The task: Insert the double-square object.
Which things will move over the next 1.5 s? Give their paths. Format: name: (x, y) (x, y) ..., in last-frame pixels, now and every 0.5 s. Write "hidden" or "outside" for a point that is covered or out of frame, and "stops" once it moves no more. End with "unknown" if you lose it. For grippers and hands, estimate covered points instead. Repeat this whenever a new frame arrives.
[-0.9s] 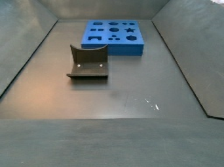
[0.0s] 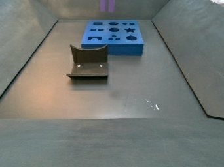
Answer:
purple double-square peg: (107, 0) (101, 9) (98, 17) (98, 21)

